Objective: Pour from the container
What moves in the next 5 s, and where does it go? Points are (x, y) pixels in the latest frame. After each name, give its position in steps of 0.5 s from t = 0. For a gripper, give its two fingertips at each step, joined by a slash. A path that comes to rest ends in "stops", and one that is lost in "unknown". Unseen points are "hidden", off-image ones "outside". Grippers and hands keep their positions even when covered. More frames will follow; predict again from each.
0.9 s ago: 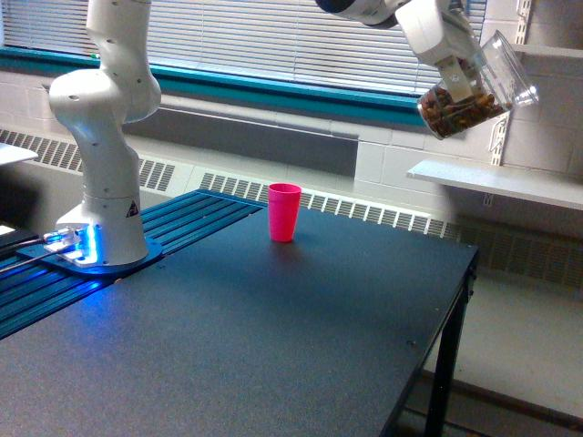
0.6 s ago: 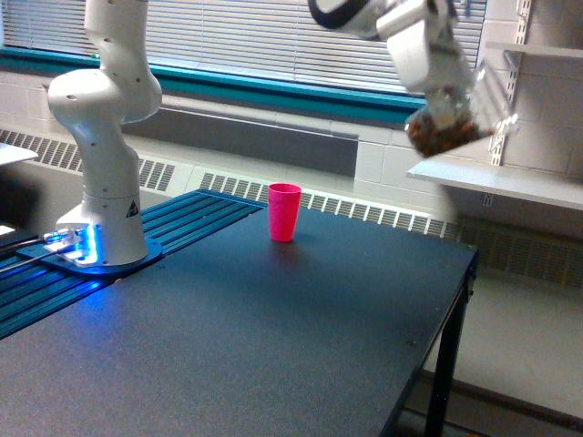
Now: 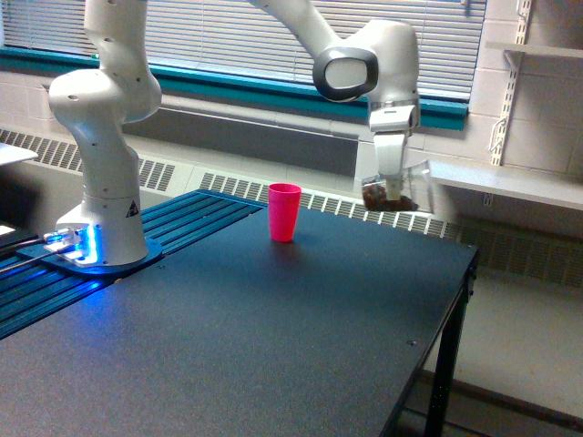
clear plastic cup: (398, 189) (381, 163) (353, 155) (328, 150) (310, 143) (296, 142) (284, 141) (274, 140) (265, 143) (258, 147) (256, 151)
brown almonds: (385, 199) (369, 174) (343, 166) (318, 159) (301, 152) (288, 150) (277, 148) (269, 146) (260, 150) (255, 156) (256, 161)
gripper: (396, 192)/(397, 192) (379, 167)/(379, 167) (353, 160)/(354, 160) (326, 154)/(326, 154) (310, 145)/(310, 145) (297, 144)/(297, 144) (284, 143)/(285, 143) (275, 141)/(275, 142) (264, 144)/(264, 144) (258, 150)/(259, 151) (255, 153)/(256, 154)

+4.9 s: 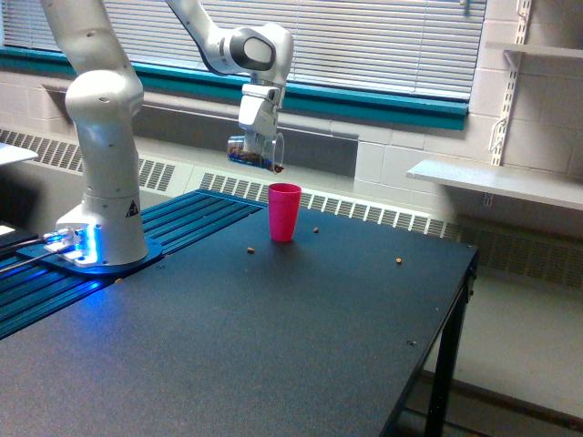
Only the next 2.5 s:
brown almonds: (255, 160) (259, 166) (263, 171) (273, 187) (281, 206) (283, 216)

